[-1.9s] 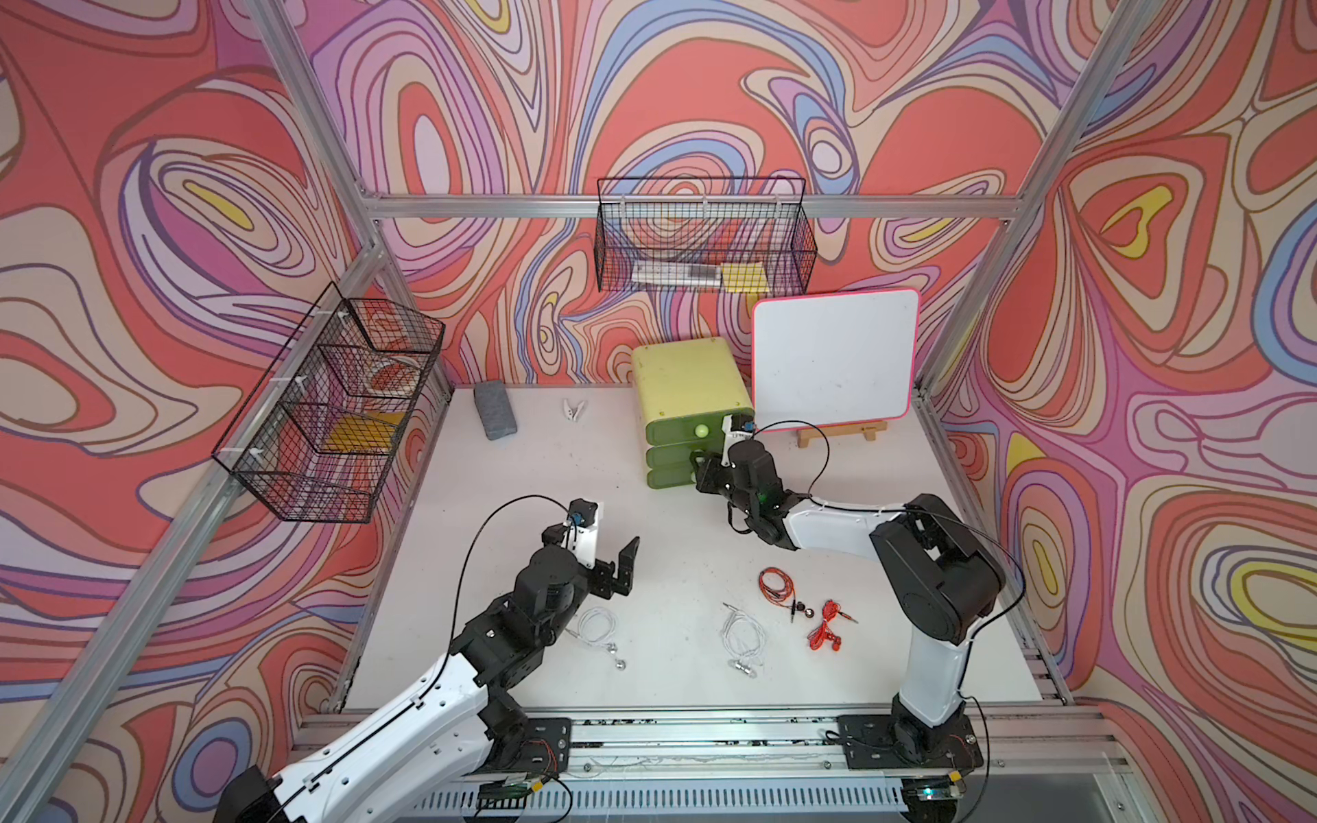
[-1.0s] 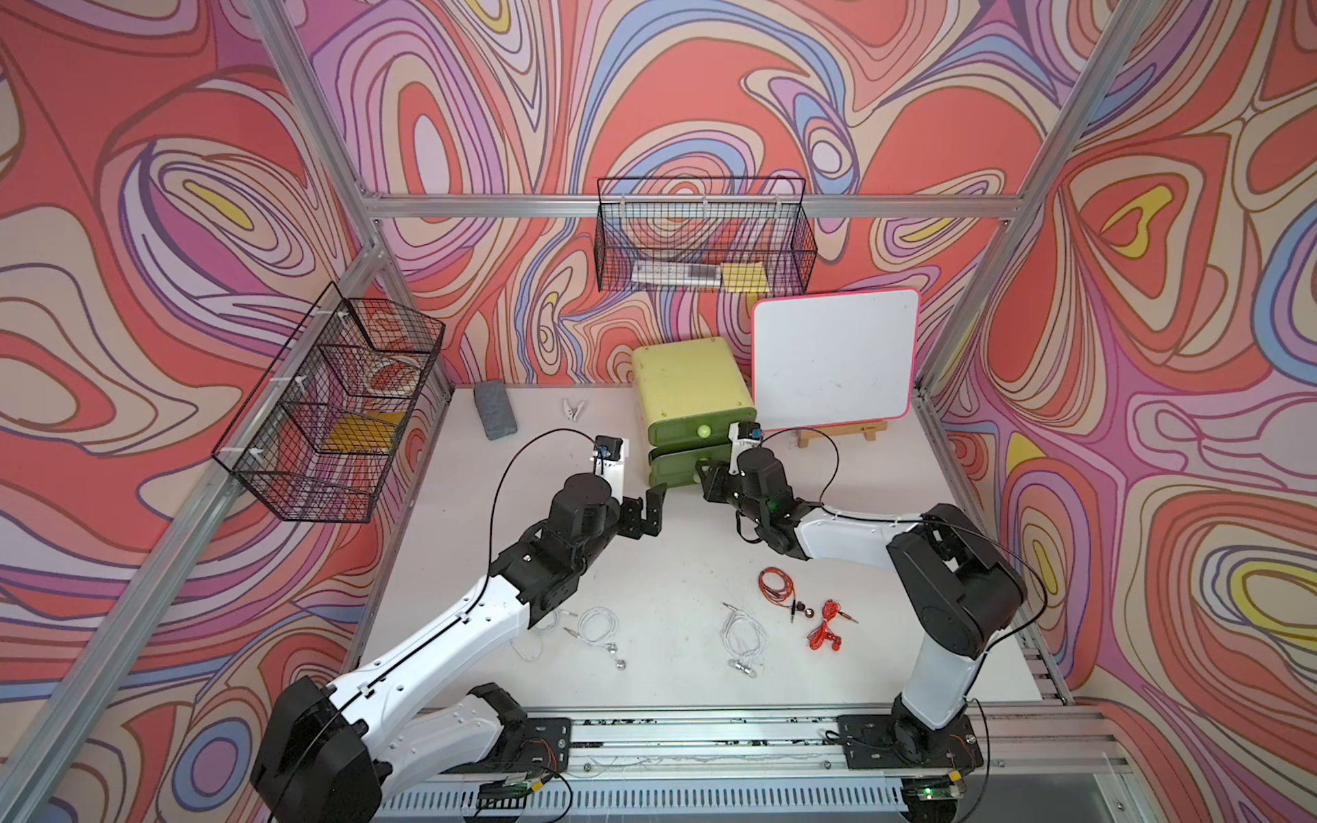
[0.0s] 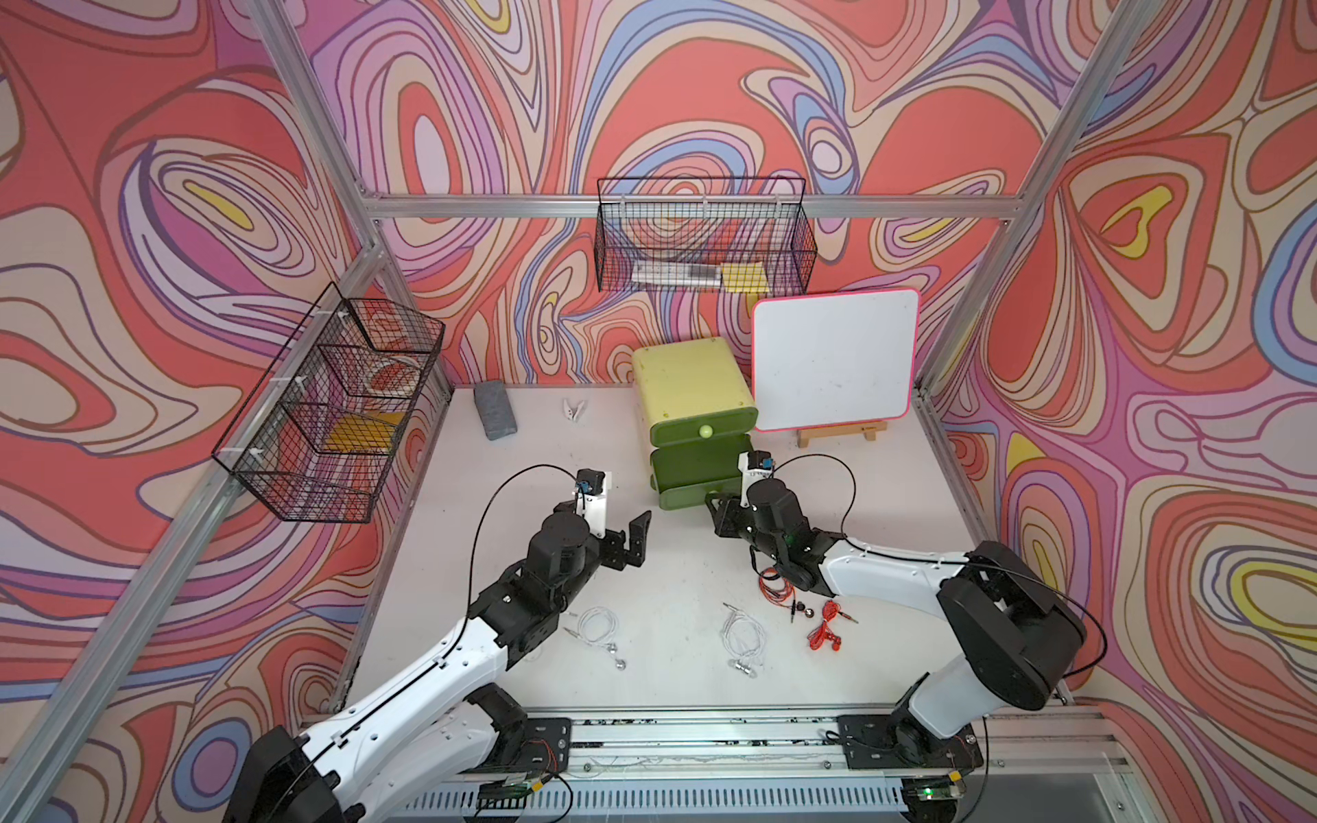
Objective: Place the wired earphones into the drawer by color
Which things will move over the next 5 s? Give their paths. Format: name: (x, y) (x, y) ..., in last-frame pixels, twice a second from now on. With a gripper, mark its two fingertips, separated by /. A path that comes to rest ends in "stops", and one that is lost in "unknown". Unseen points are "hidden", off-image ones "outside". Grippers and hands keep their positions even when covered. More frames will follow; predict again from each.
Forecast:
green middle drawer: (702, 455) (706, 471) (707, 481) stops
robot's left gripper: (598, 500)/(649, 514) (596, 499)/(648, 512) (595, 499)/(647, 513) (595, 499)/(647, 513) (616, 508)/(663, 529) (620, 537)/(664, 561) (621, 538)/(664, 562) (621, 538)/(664, 563) (633, 543)/(673, 571) (655, 557)/(688, 592) (670, 577)/(698, 618)
robot's right gripper: (708, 498)/(717, 499) (713, 518)/(723, 519) (719, 527)/(728, 528) (717, 531)/(743, 533) (741, 553)/(773, 555) (774, 577)/(810, 579) (775, 576)/(803, 578) (776, 577)/(796, 578) stops

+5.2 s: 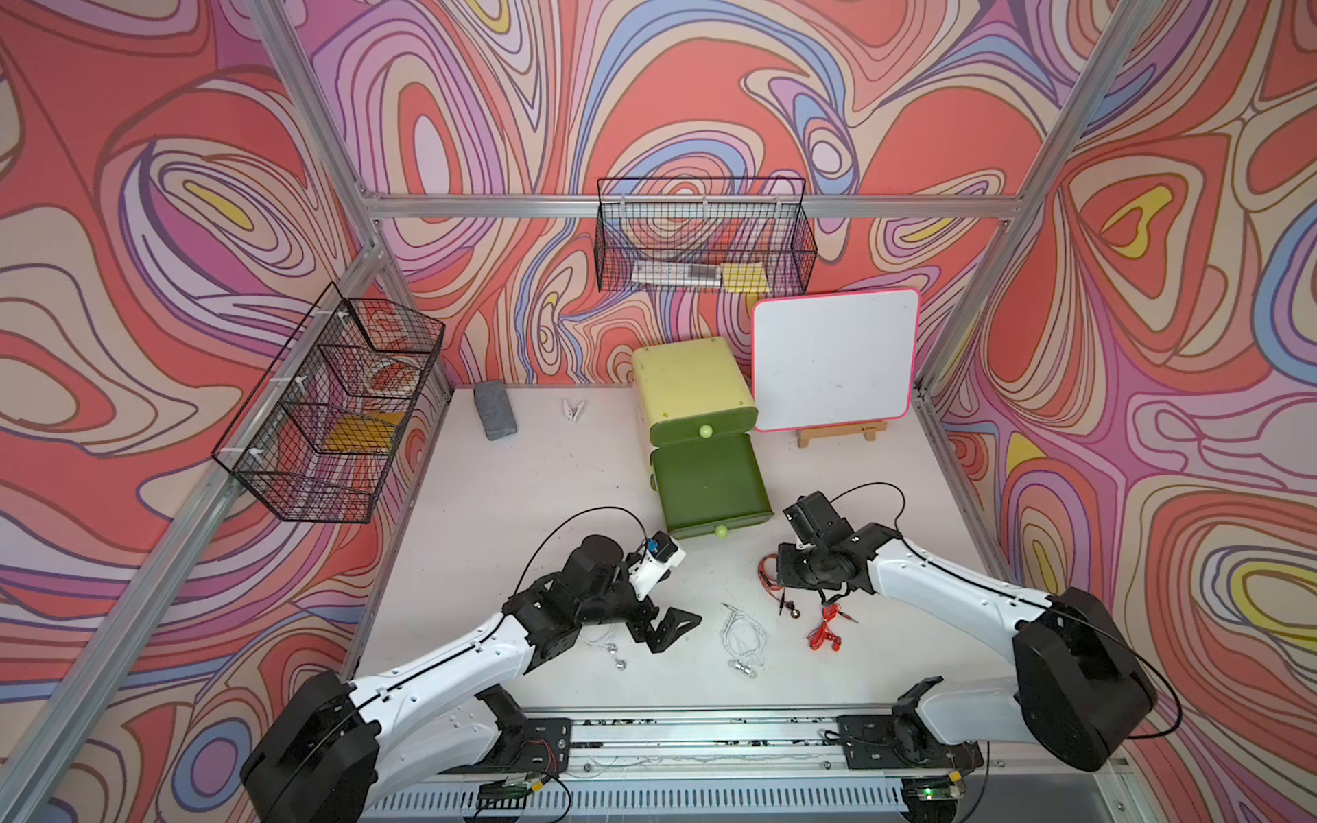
coiled red earphones: (778, 578) (784, 569) (782, 503) (757, 461) (732, 461) (709, 464) (714, 489) (722, 496) stops
robot's left gripper: (671, 579)/(699, 621) (669, 572)/(698, 615) (663, 565)/(694, 608) (656, 563)/(689, 605) (651, 559)/(685, 602) (648, 557)/(683, 600) (648, 557)/(683, 600) (658, 564)/(689, 609) (670, 578)/(697, 626) stops
robot's right gripper: (785, 572)/(788, 572) (795, 563)/(798, 564) (798, 498)/(800, 498) (775, 457)/(777, 457) (741, 449)/(743, 449) (719, 458)/(721, 458) (712, 470)/(733, 472) (755, 502)/(786, 504) (791, 558)/(828, 563) (801, 597)/(839, 605) (804, 612)/(835, 619)

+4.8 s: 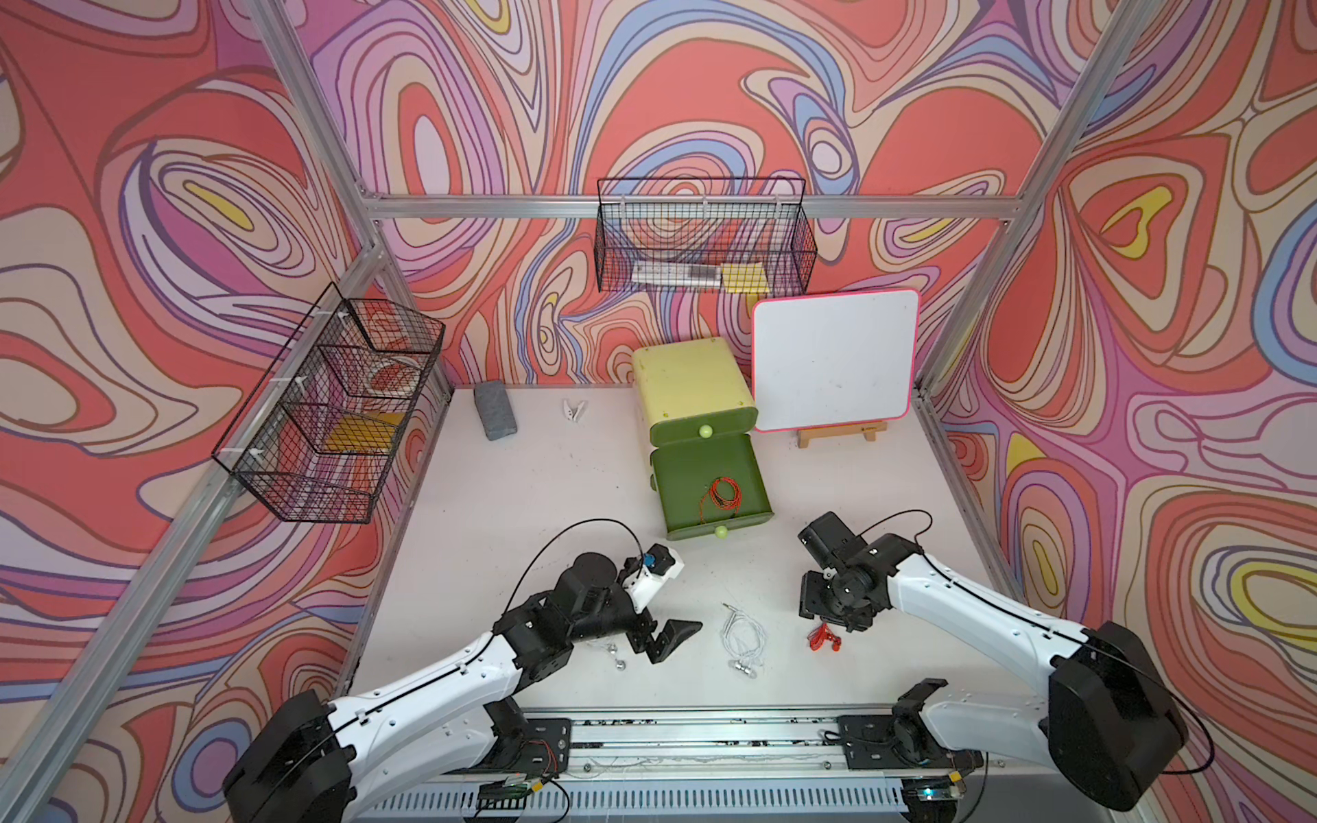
bundled red earphones: (827, 625) (826, 625) (822, 625) (821, 625) (819, 614) (815, 573) (796, 527) (749, 498) (715, 484) (701, 488) (695, 493)
robot's left gripper: (672, 579)/(700, 627) (671, 578)/(700, 625) (671, 578)/(699, 625) (671, 578)/(699, 625) (671, 578)/(699, 624) (670, 577)/(699, 623) (665, 571)/(696, 617) (663, 570)/(695, 614) (660, 563)/(693, 608) (649, 554)/(686, 594) (631, 547)/(674, 579)
robot's right gripper: (804, 608)/(837, 616) (804, 615)/(832, 622) (809, 618)/(823, 621) (814, 621)/(818, 622) (815, 612)/(818, 612) (814, 561)/(817, 561) (795, 514)/(797, 515) (744, 480)/(746, 481) (706, 472)/(708, 473) (694, 474)/(707, 478) (711, 465)/(735, 470)

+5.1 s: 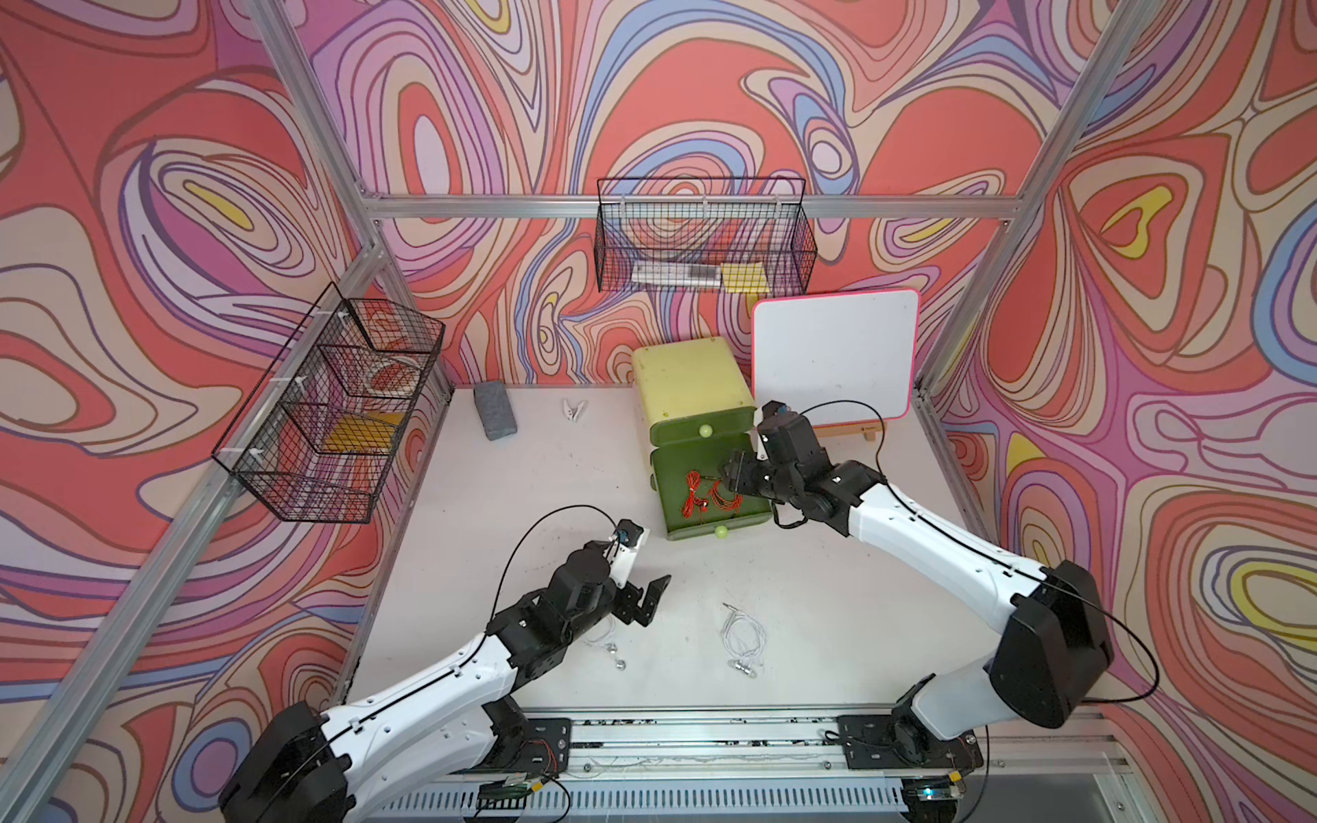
green middle drawer: (710, 486) (710, 486) (710, 486) (710, 486) (710, 486) (709, 483) (708, 479) (706, 471) (702, 461) stops
coiled red earphones: (722, 496) (722, 496) (722, 496) (722, 496) (722, 496) (722, 494) (722, 491) (720, 484) (716, 473) stops
bundled red earphones: (694, 494) (694, 494) (694, 494) (694, 494) (694, 494) (693, 491) (691, 487) (691, 481) (687, 471) stops
robot's left gripper: (625, 548)/(669, 578) (628, 543)/(672, 568) (634, 532)/(679, 552) (633, 529)/(679, 546) (633, 528)/(679, 542) (629, 524)/(677, 537) (628, 519)/(676, 531) (626, 510)/(674, 521) (623, 496)/(672, 505) stops
robot's right gripper: (721, 467)/(746, 471) (760, 508)/(796, 510) (763, 522)/(815, 525) (763, 530)/(815, 533) (762, 524)/(813, 529) (761, 522)/(811, 527) (760, 516)/(809, 522) (759, 502)/(808, 509) (755, 485)/(804, 493) stops

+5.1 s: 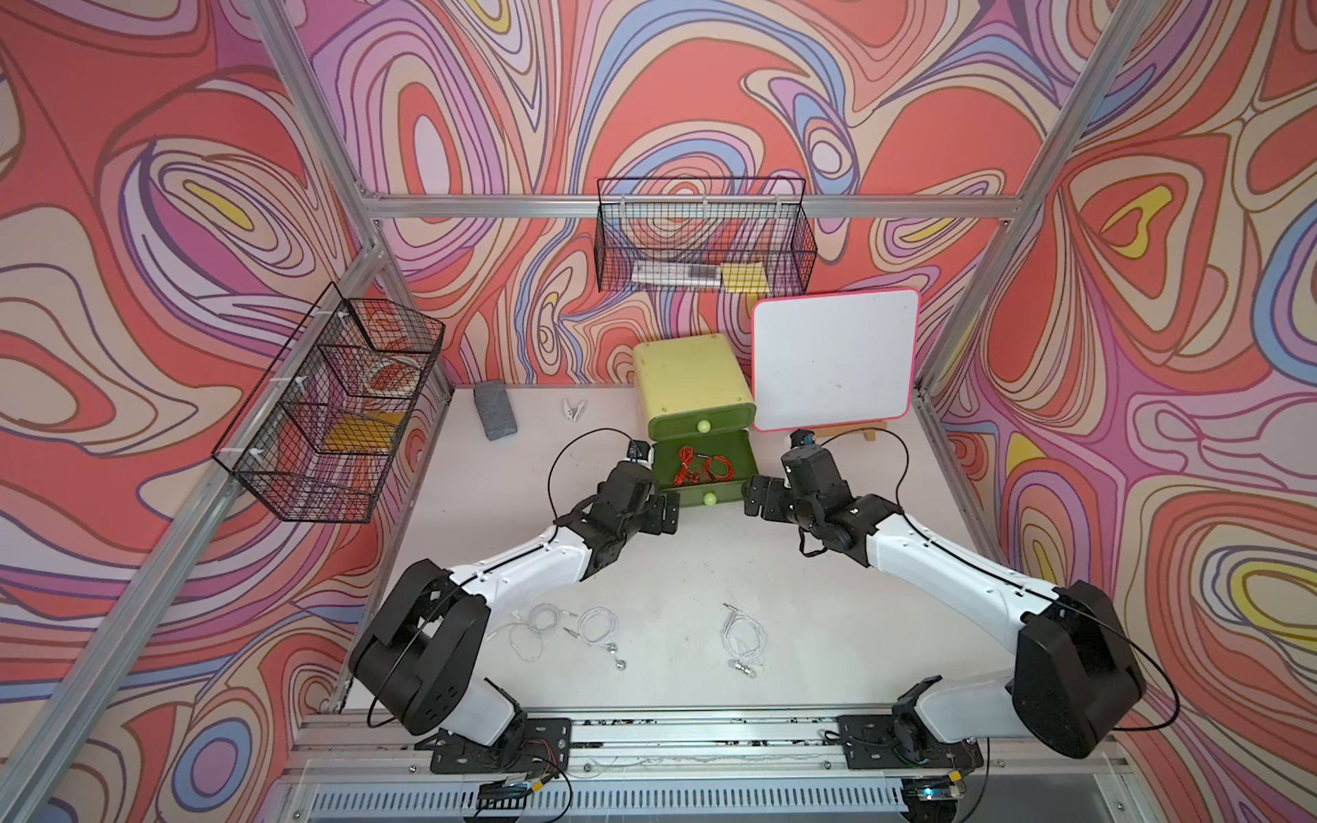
green middle drawer: (700, 455) (700, 449) (699, 441) (696, 433) (694, 426) (690, 410) stops
coiled red earphones: (714, 469) (714, 462) (713, 455) (710, 447) (708, 440) hidden hidden hidden hidden hidden hidden
robot's left gripper: (628, 491)/(676, 499) (627, 489)/(675, 496) (622, 481)/(670, 487) (621, 473)/(669, 478) (607, 501)/(656, 508) (606, 500)/(654, 508) (604, 498)/(653, 506) (599, 501)/(648, 509) stops
robot's right gripper: (745, 488)/(793, 494) (745, 487)/(792, 493) (740, 473)/(786, 480) (728, 461)/(773, 469) (718, 453)/(760, 463) (712, 440)/(750, 453) (709, 438)/(745, 452) (711, 457)/(746, 470) (698, 470)/(723, 477) (698, 472)/(715, 478) (692, 476)/(705, 481)

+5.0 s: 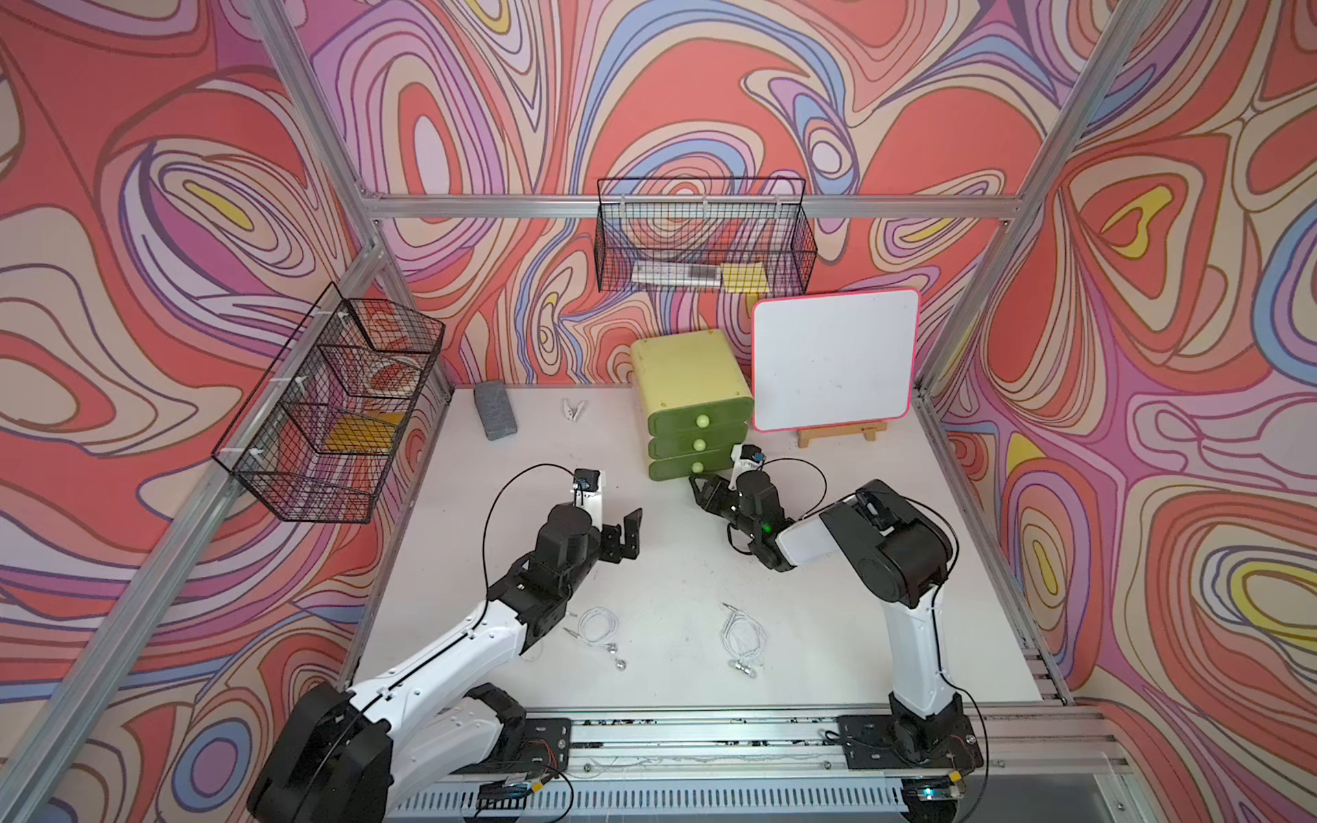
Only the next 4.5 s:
robot's left gripper: (590, 503)/(640, 511) (589, 502)/(639, 510) (589, 502)/(639, 510) (595, 503)/(644, 514) (614, 477)/(660, 488) (618, 455)/(661, 464) (619, 445)/(662, 451) stops

